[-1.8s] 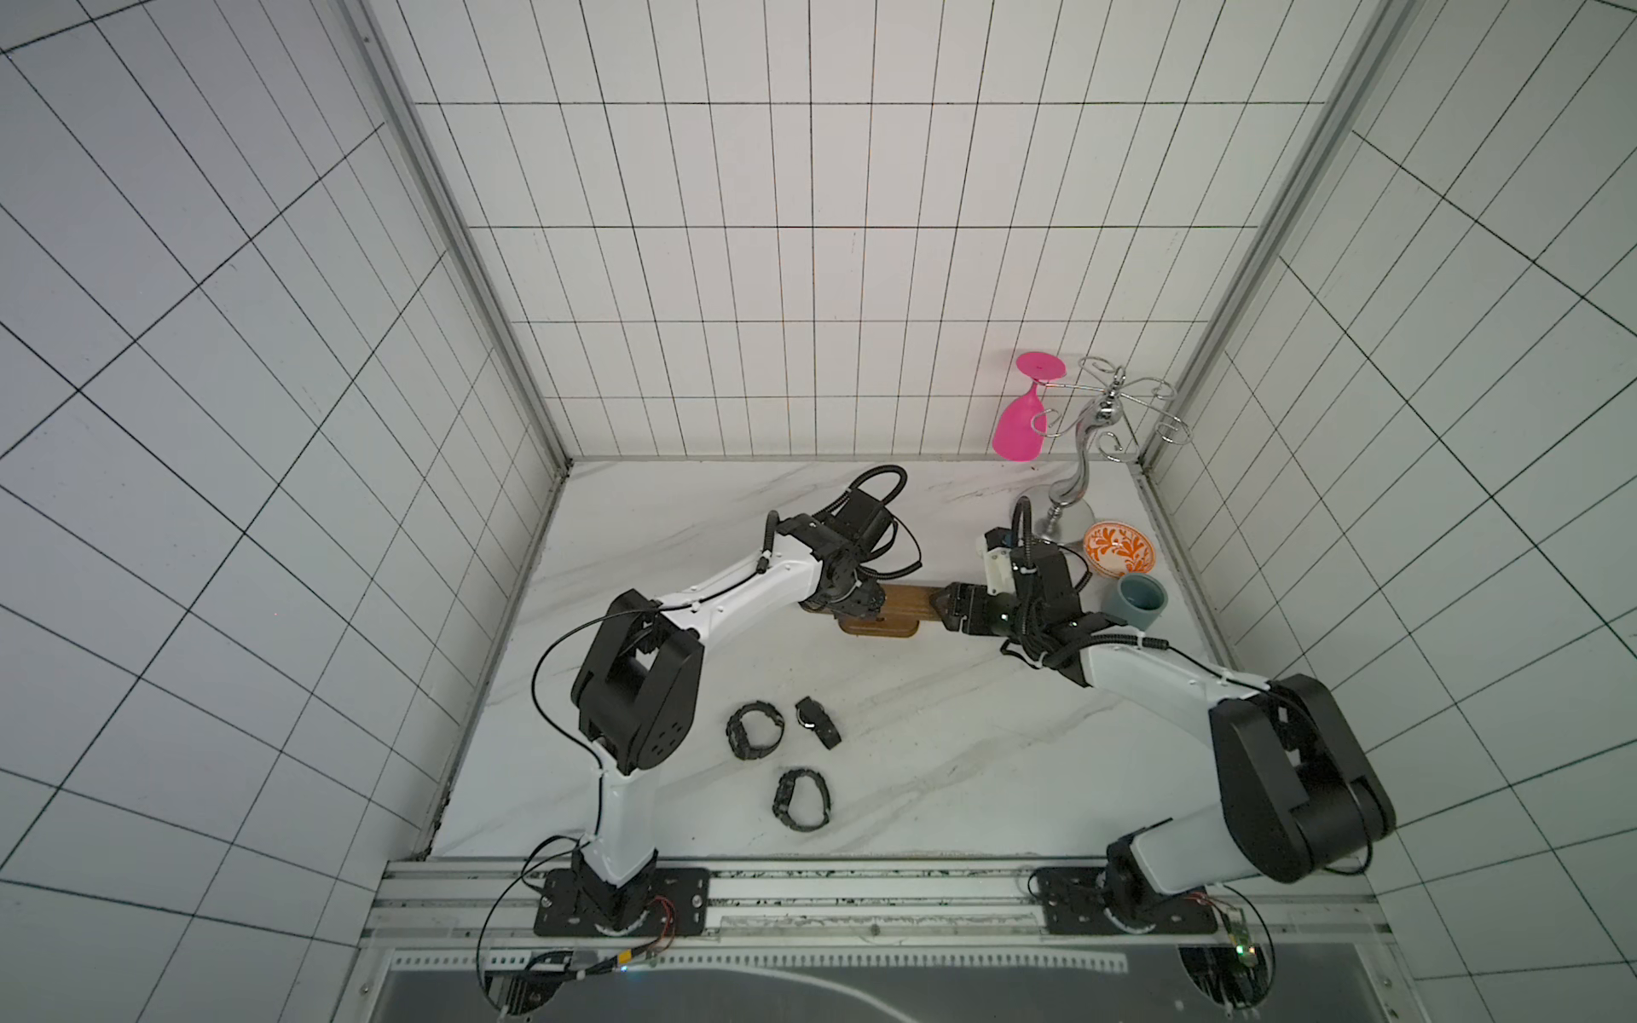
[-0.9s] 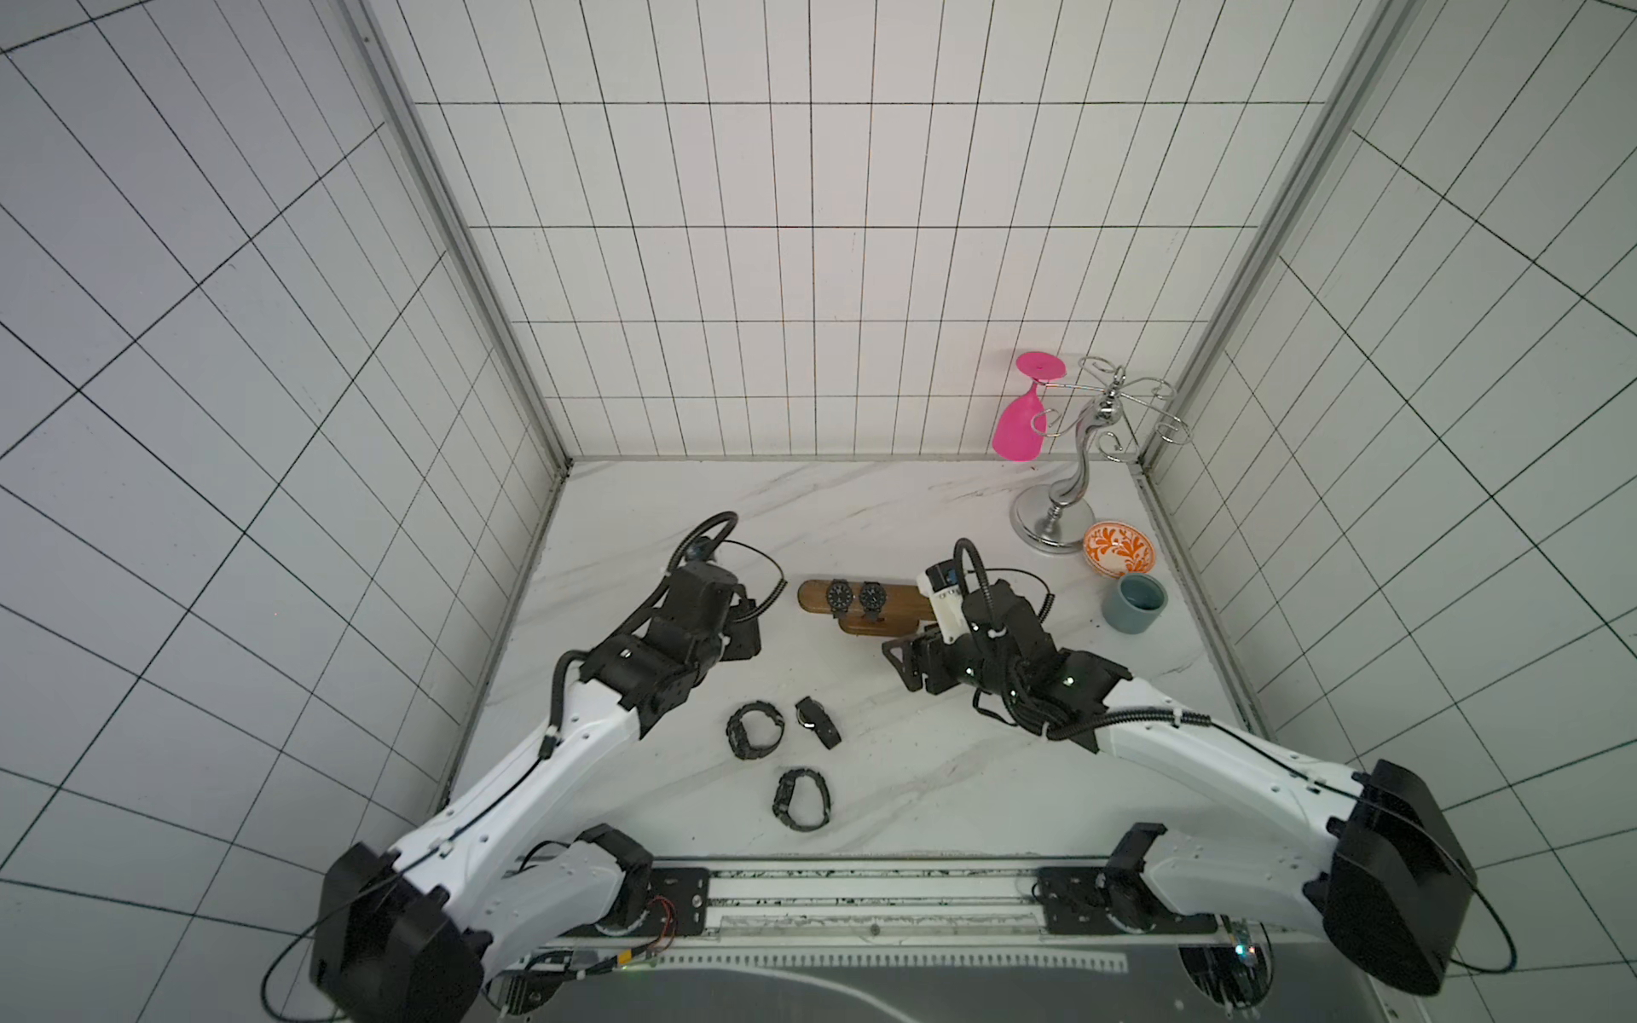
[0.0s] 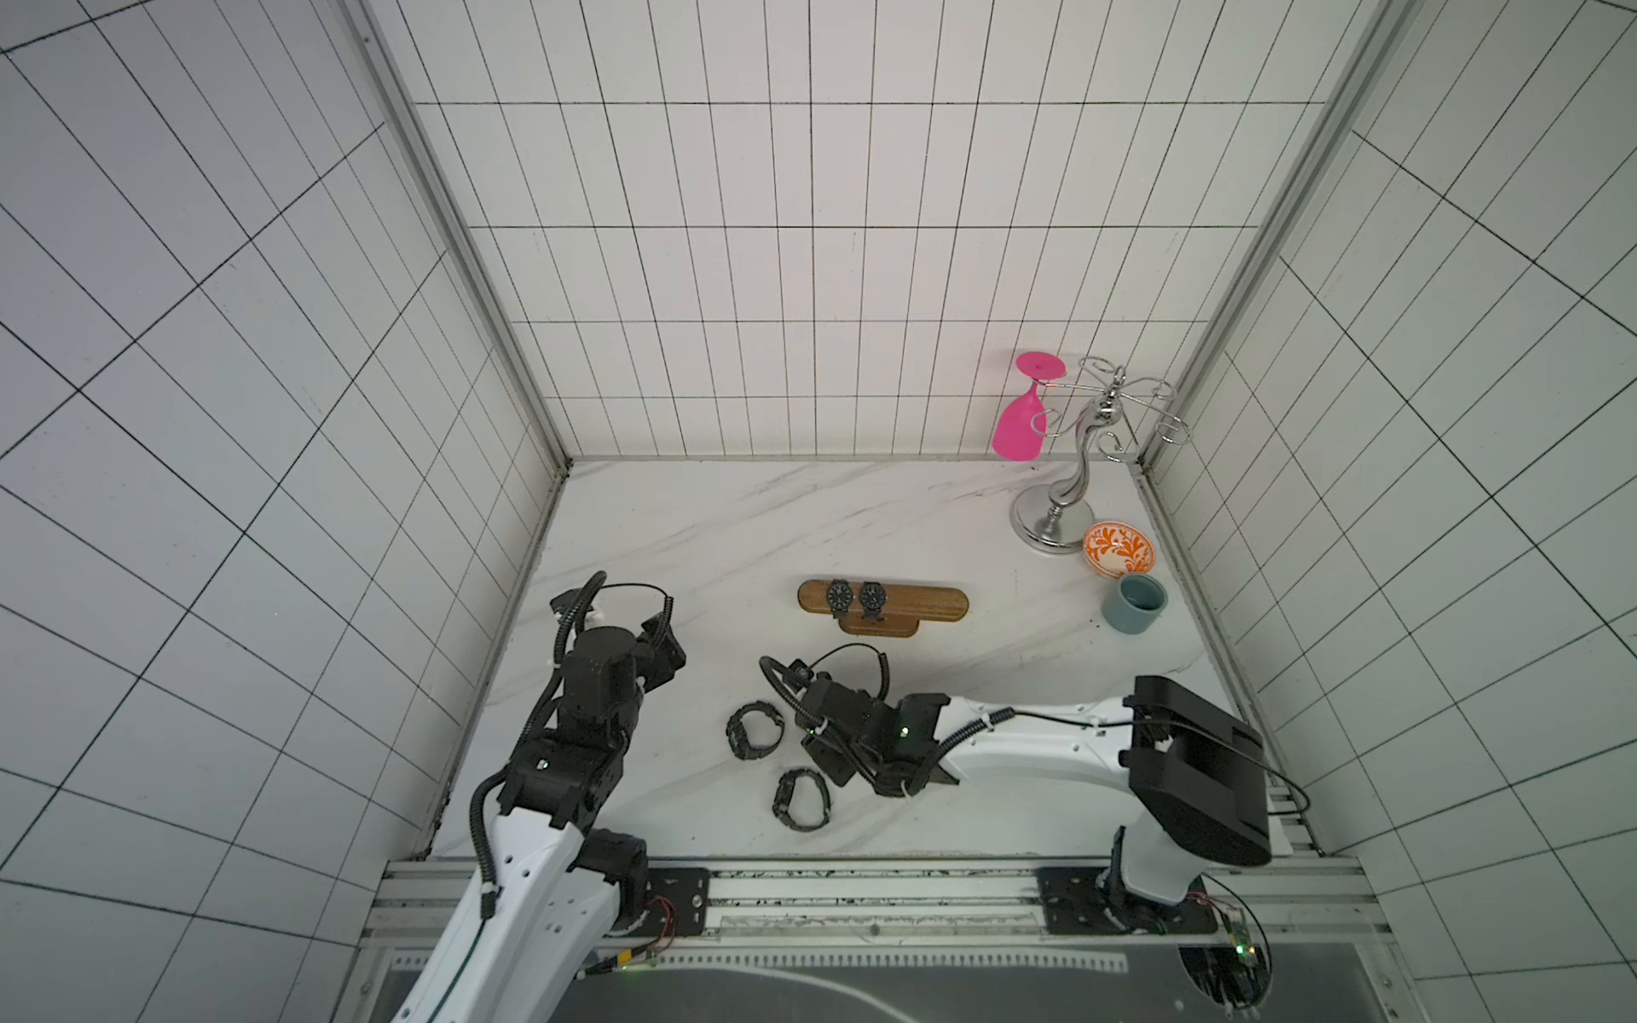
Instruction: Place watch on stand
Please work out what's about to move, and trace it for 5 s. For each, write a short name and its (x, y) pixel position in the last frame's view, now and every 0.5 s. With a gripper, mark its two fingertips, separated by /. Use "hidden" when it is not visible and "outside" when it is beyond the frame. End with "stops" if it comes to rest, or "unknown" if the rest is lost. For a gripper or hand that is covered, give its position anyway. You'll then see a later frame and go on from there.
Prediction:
slim black watch: (816, 721) hidden hidden hidden (826, 657) (861, 644) stops
left gripper: (678, 652)/(670, 598) (678, 652)/(668, 598) (678, 652)/(668, 598) (678, 652)/(670, 598) (702, 628)/(694, 596) (789, 633)/(770, 619) (856, 650)/(846, 642) stops
right gripper: (824, 765)/(806, 734) (813, 757)/(801, 729) (813, 752)/(801, 729) (811, 744)/(803, 731) (847, 682)/(841, 669) (886, 650)/(881, 638) stops

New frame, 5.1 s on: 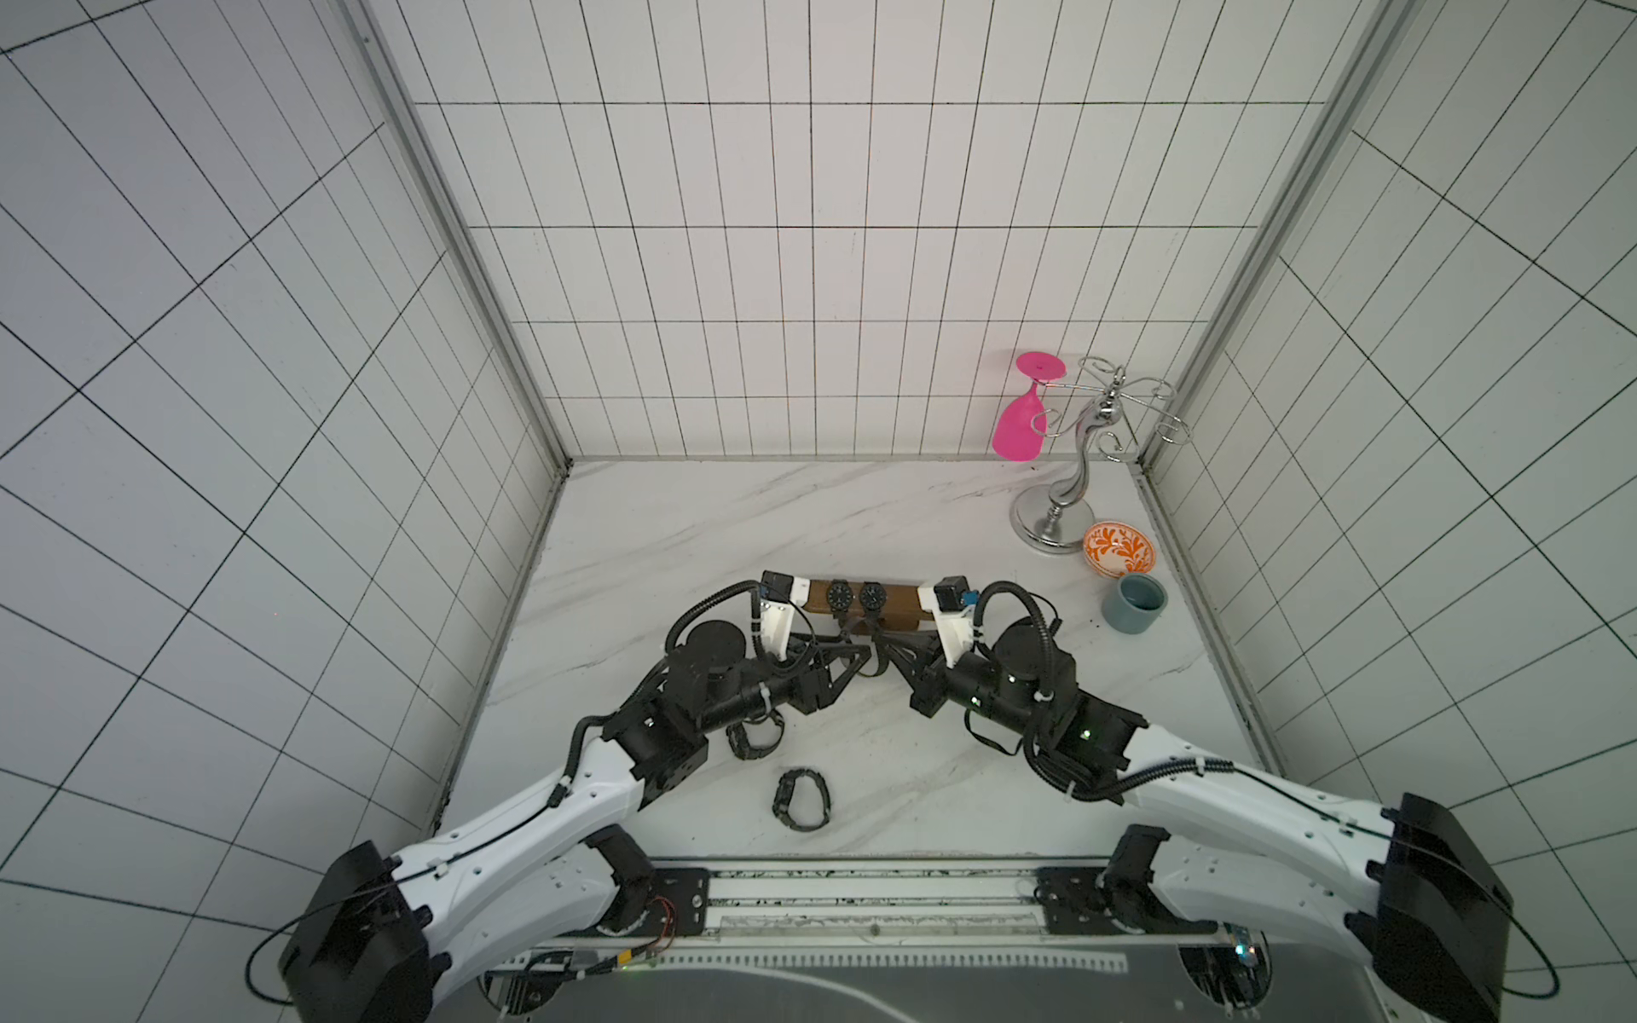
slim black watch: (867, 652) (867, 652) (785, 591) (801, 591) (813, 593) stops
left gripper: (864, 652)/(857, 642) (864, 652)/(857, 642) (790, 598)/(790, 583) (808, 598)/(808, 583) (821, 601)/(821, 585) (824, 601)/(824, 586) stops
right gripper: (883, 647)/(877, 637) (885, 650)/(877, 634) (954, 629)/(952, 609) (944, 629)/(941, 609) (933, 629)/(931, 611) stops

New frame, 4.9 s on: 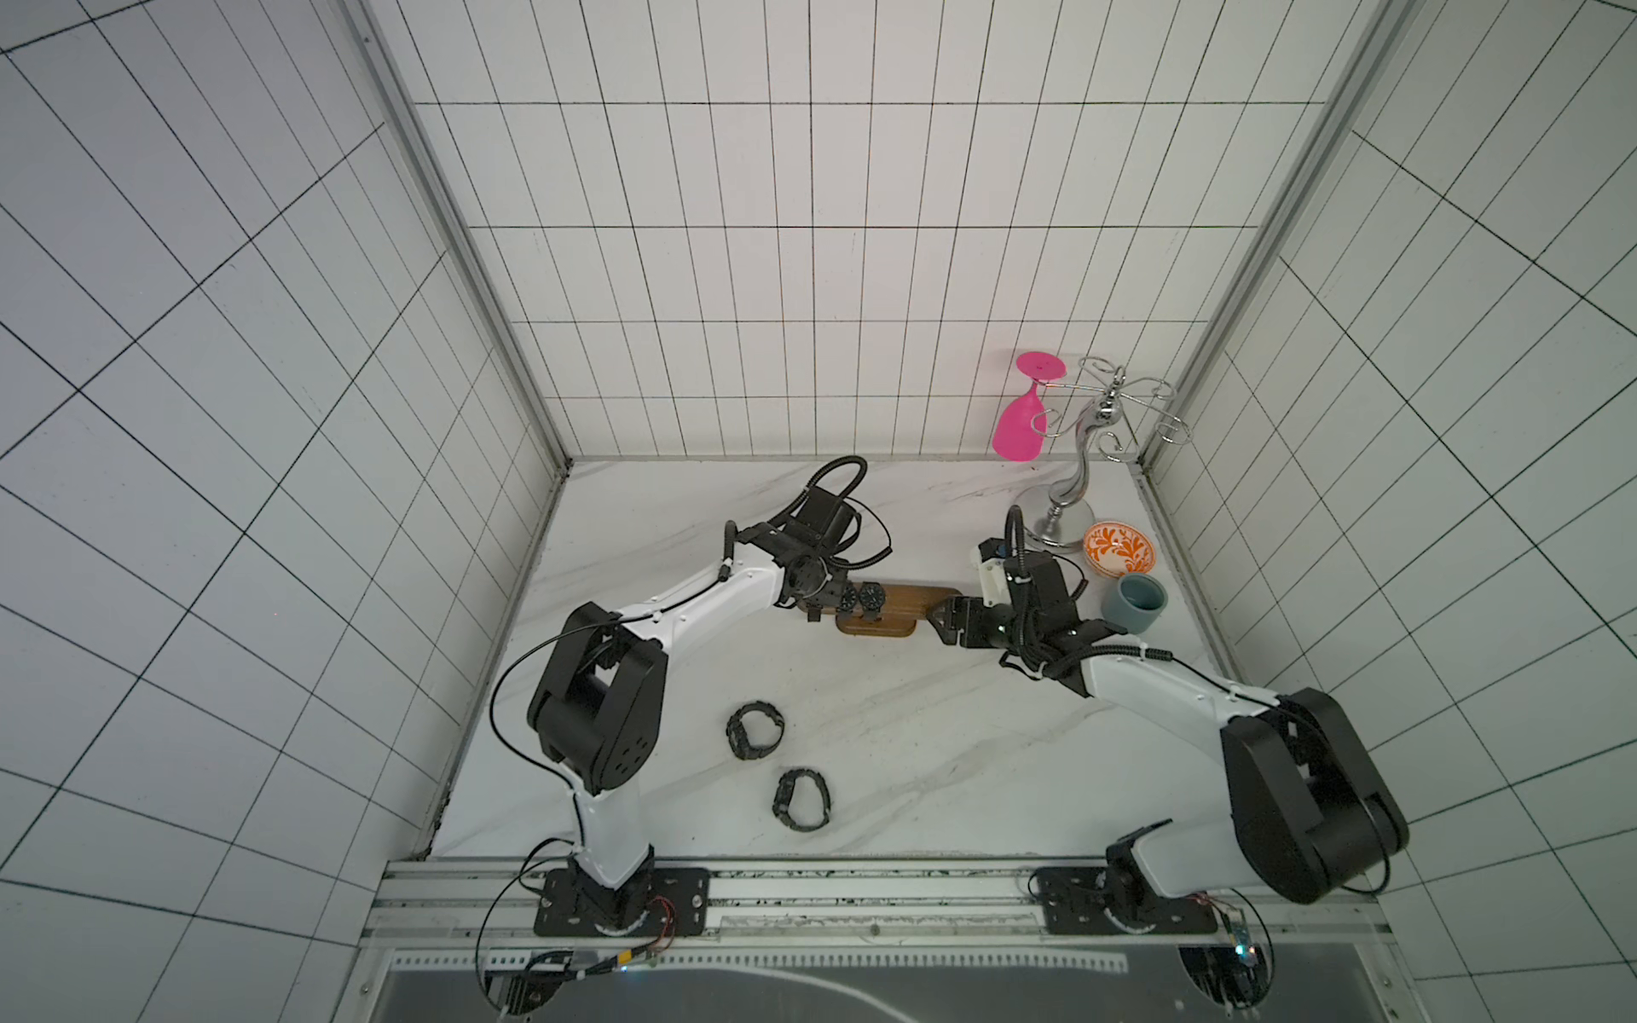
chunky black watch: (801, 798) (801, 798) (801, 798) (801, 798) (801, 798) (801, 798) (803, 799) (816, 772) (842, 700) (861, 665) (887, 627)
left gripper: (842, 606)/(831, 586) (806, 606)/(801, 583) (752, 632)/(747, 596) (714, 647)/(712, 600) (701, 655)/(703, 604) (701, 657)/(701, 606) (702, 657)/(702, 606) (710, 650)/(707, 607) (726, 633)/(717, 611) (748, 625)/(733, 615) (841, 645)/(828, 639)
right gripper: (926, 624)/(926, 609) (946, 629)/(941, 604) (905, 683)/(885, 647) (875, 758)/(849, 724) (857, 810)/(827, 774) (850, 820)/(824, 784) (836, 811)/(818, 785) (841, 774)/(832, 760) (867, 702)/(859, 689) (889, 668)/(882, 655) (913, 634)/(910, 621)

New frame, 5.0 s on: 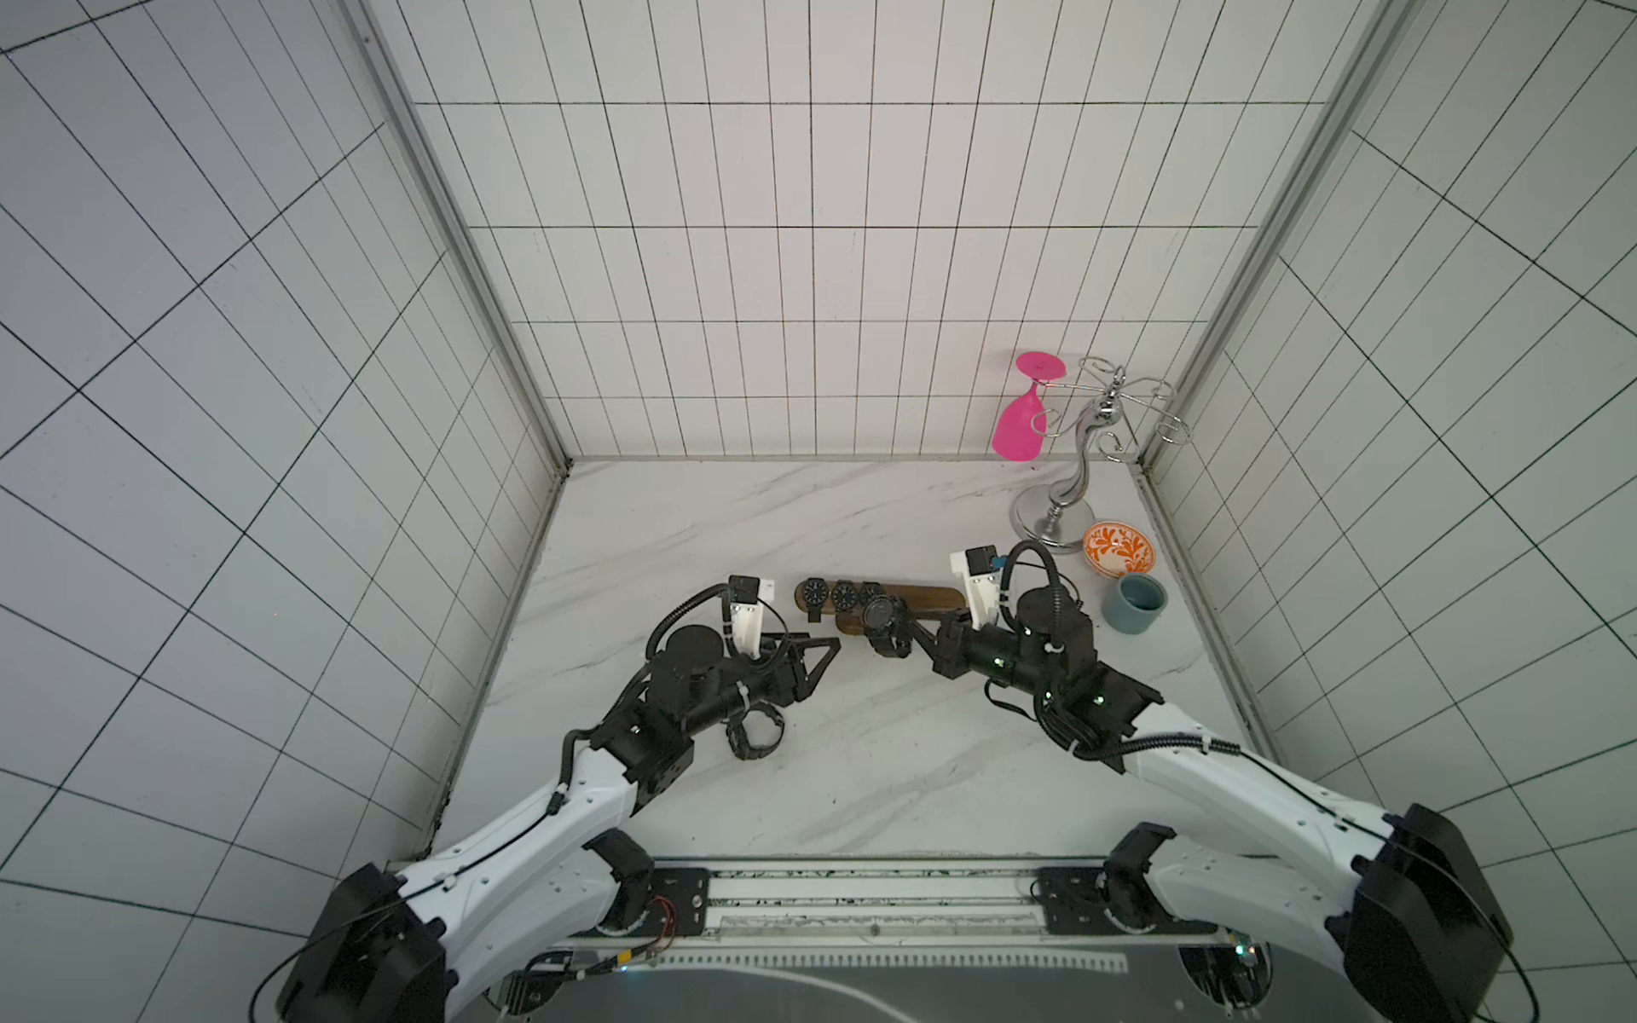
left gripper: (839, 644)/(826, 639) (865, 652)/(854, 641) (881, 658)/(869, 643) (885, 661)/(874, 647) (878, 658)/(870, 647) (867, 653)/(862, 643) (848, 642)/(843, 632) (854, 645)/(849, 637) (862, 653)/(857, 643) (866, 654)/(860, 644) (856, 638)/(848, 629)
right gripper: (913, 634)/(911, 621) (910, 632)/(905, 620) (910, 636)/(904, 624) (909, 643)/(904, 629) (906, 644)/(901, 627) (907, 644)/(902, 619) (894, 661)/(921, 628) (875, 669)/(911, 636) (866, 664)/(900, 637) (865, 661)/(893, 641) (886, 650)/(900, 637)

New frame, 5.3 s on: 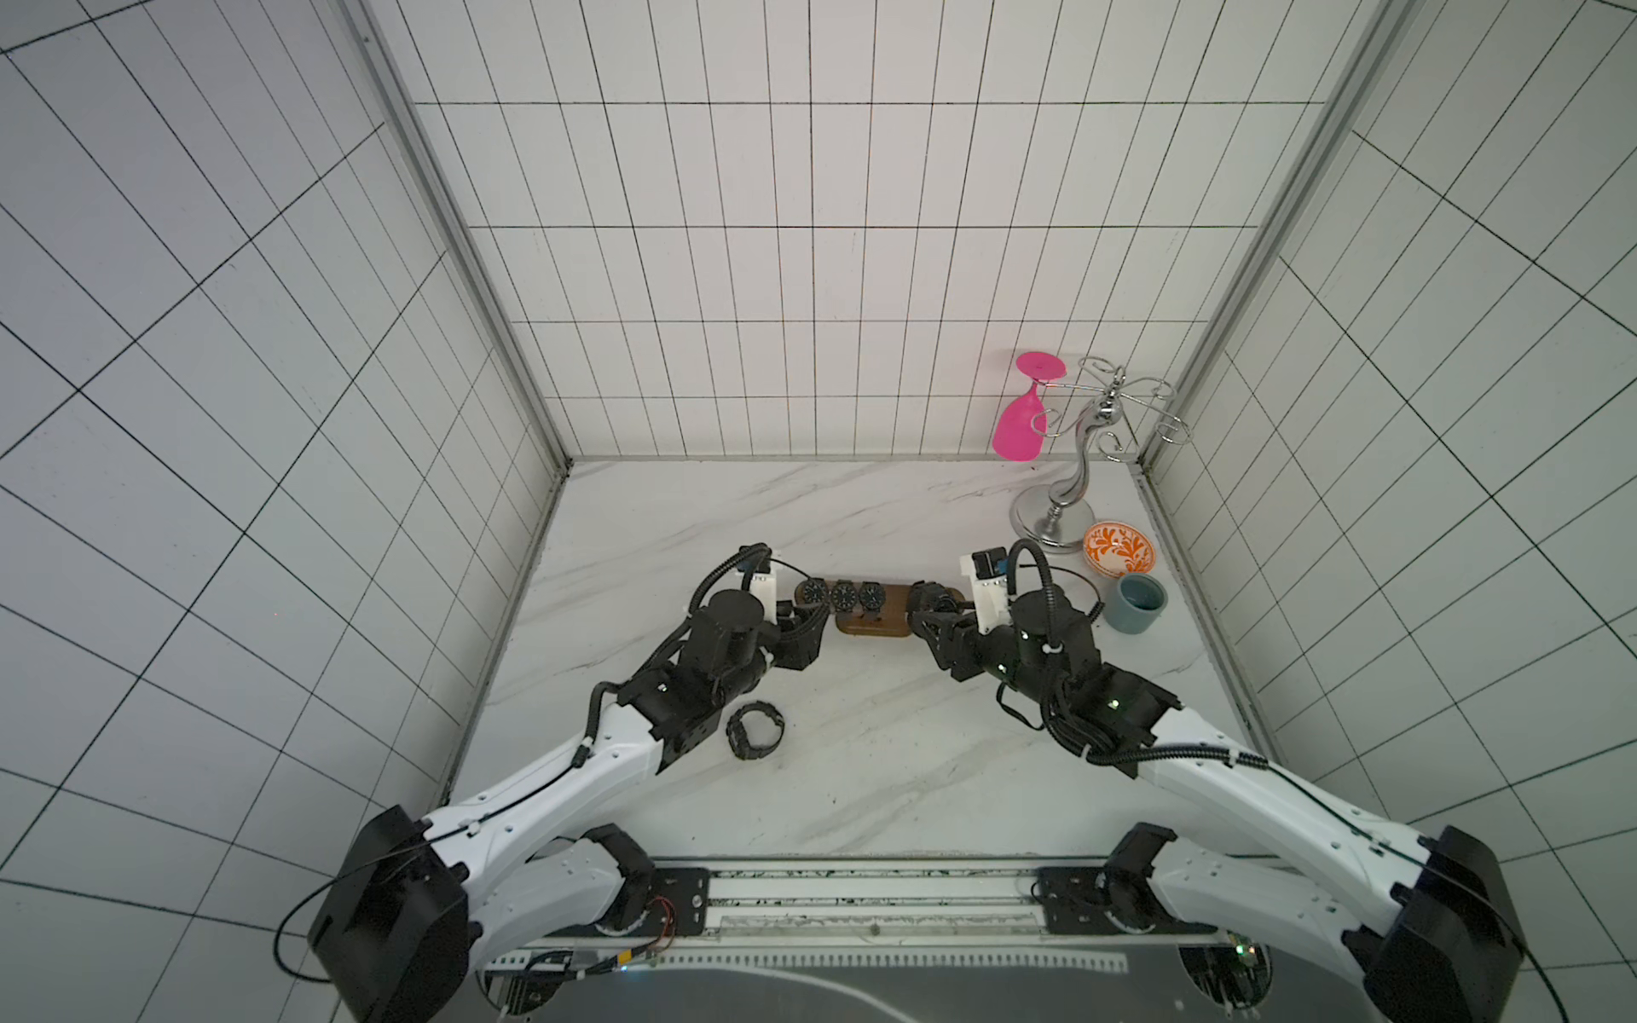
chunky black watch: (929, 609) (973, 599) (979, 604) (972, 604) (959, 602) (948, 601) (939, 603) (935, 604) (920, 604) stops
left gripper: (829, 611)/(818, 604) (794, 574)/(781, 563) (812, 584)/(799, 572) (824, 588)/(813, 575) (829, 590)/(819, 577) (830, 591)/(820, 578) (830, 591)/(820, 578) (831, 591)/(821, 578) (833, 591)/(823, 578) (831, 589)/(821, 576) (787, 601)/(777, 580)
right gripper: (918, 624)/(926, 611) (965, 616)/(967, 601) (972, 618)/(974, 603) (967, 616)/(969, 601) (954, 615)/(957, 599) (943, 614)/(945, 598) (933, 615)/(935, 600) (927, 616)/(929, 601) (914, 615)/(916, 599) (907, 615)/(908, 597) (899, 629)/(896, 601)

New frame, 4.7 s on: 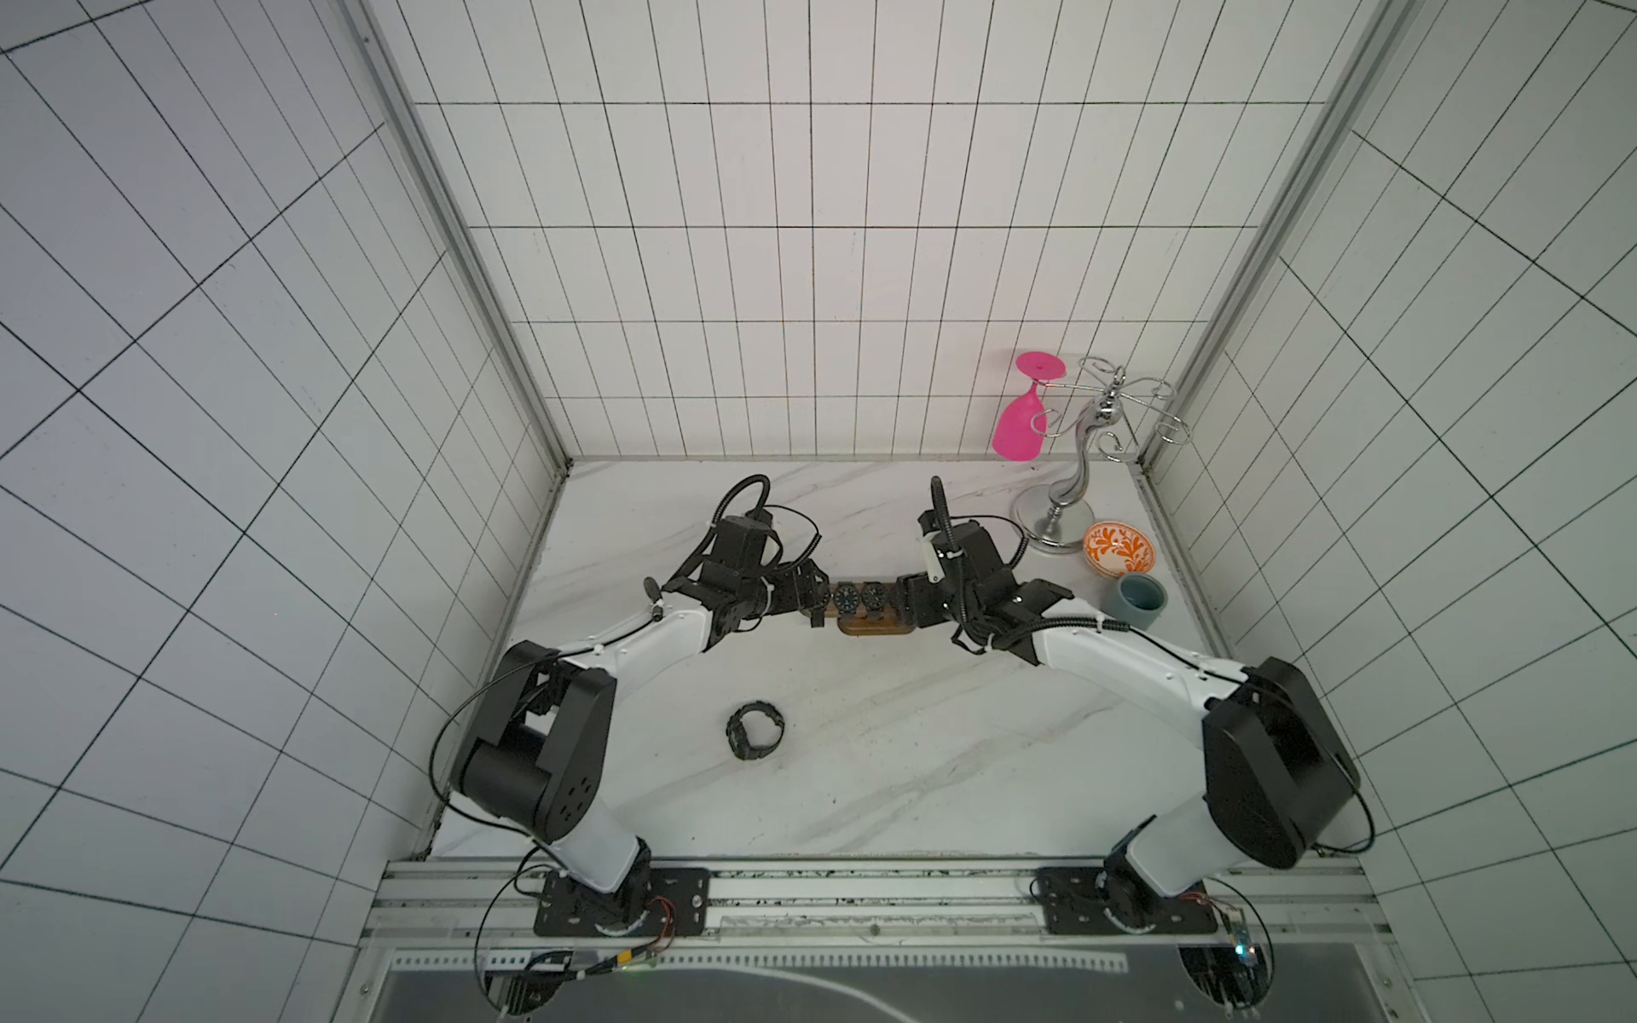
chunky black watch: (754, 729) (754, 729) (754, 729) (754, 729) (764, 711) (787, 665) (834, 616) (864, 601) (870, 606) stops
left gripper: (829, 588)/(818, 575) (760, 609)/(749, 583) (688, 662)/(678, 616) (681, 665)/(669, 617) (686, 664)/(675, 618) (695, 661)/(687, 617) (721, 655)/(721, 614) (852, 670)/(818, 644) (883, 644)/(852, 624) (895, 639)/(862, 621) (895, 634)/(877, 621)
right gripper: (908, 616)/(908, 596) (893, 637)/(888, 604) (824, 744)/(801, 708) (794, 740)/(774, 706) (788, 713)/(773, 685) (816, 667)/(805, 647) (864, 624)/(857, 609) (893, 609)/(888, 593) (895, 611)/(890, 596) (898, 614)/(893, 598) (898, 629)/(895, 601)

